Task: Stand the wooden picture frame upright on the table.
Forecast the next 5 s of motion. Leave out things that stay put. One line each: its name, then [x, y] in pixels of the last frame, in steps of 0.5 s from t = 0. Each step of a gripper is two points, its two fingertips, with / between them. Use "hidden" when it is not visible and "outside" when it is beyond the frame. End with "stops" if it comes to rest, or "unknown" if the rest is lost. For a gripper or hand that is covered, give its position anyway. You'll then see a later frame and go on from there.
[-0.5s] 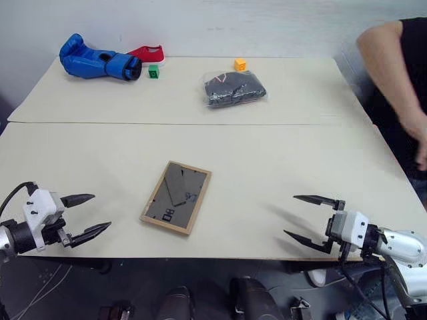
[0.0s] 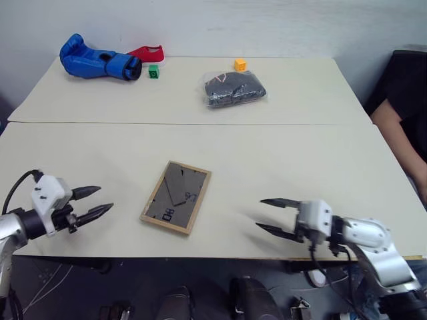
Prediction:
wooden picture frame: [177, 197] [184, 197] [191, 198] [196, 199] [199, 198] [199, 197] [207, 191] [197, 161] [203, 165] [208, 169] [207, 179]
left gripper: [101, 188]/[114, 204] [123, 194]/[133, 206] [145, 200]/[151, 208] [152, 210]/[158, 214] [176, 210]/[175, 211] [193, 203]/[189, 207] [197, 202]/[192, 206] [186, 182]/[183, 187] [190, 187]/[186, 190] [195, 191]/[189, 193] [191, 196]/[187, 199]
right gripper: [260, 201]/[255, 223] [251, 199]/[248, 213] [243, 197]/[242, 203] [238, 199]/[238, 201] [227, 208]/[227, 210] [222, 211]/[222, 213] [230, 211]/[230, 213] [244, 175]/[240, 198] [229, 169]/[221, 196] [215, 162]/[202, 194] [234, 149]/[226, 186]

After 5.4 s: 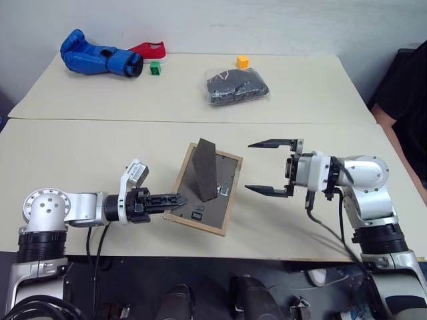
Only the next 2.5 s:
wooden picture frame: [206, 189] [210, 186] [218, 179] [234, 159] [251, 138] [263, 127]
left gripper: [188, 201]/[184, 204] [193, 195]/[189, 200] [201, 185]/[196, 191] [182, 177]/[185, 191] [164, 169]/[173, 191] [153, 165]/[166, 191]
right gripper: [248, 146]/[244, 186] [235, 153]/[235, 177] [230, 155]/[233, 167] [237, 153]/[242, 159] [245, 151]/[250, 151] [250, 149]/[257, 146]

